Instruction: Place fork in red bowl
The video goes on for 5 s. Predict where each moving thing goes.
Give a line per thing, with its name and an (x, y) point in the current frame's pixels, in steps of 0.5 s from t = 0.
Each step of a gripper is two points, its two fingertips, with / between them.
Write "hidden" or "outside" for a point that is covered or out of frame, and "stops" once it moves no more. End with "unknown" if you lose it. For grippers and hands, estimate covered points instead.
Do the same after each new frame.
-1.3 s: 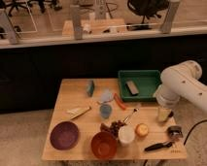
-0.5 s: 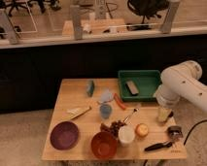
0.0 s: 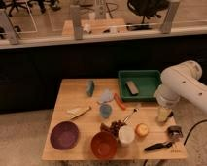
robot's right gripper: (160, 121)/(154, 97) (157, 122)/(149, 100) (147, 123)/(136, 102) (145, 122)/(133, 103) (144, 121)/(127, 104) (140, 120)/(123, 106) (139, 116)/(122, 105) (139, 115)/(127, 107) (140, 116)/(128, 108) (136, 117)/(127, 111) (134, 117)/(128, 113)

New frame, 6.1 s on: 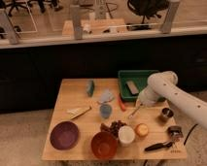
metal fork: (136, 110) (135, 115) (134, 119) (132, 124) (125, 131) (118, 138) (107, 146) (99, 152) (98, 151) (97, 151) (100, 150)
robot's right gripper: (138, 109)/(137, 108) (138, 110)/(137, 109) (135, 118)/(134, 117) (135, 119)/(134, 118) (132, 121)/(130, 121) (120, 130)/(119, 130) (108, 139)/(106, 139) (100, 144)/(99, 144) (97, 144)/(96, 143) (98, 144)/(96, 143) (101, 143)/(100, 143)

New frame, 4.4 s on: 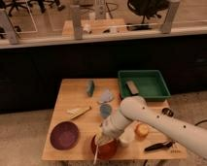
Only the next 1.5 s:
metal fork: (97, 151) (99, 150) (102, 150) (103, 150)
robot's right gripper: (97, 144)/(96, 144) (100, 143)/(99, 142) (106, 145)/(97, 142) (112, 146)/(92, 139)

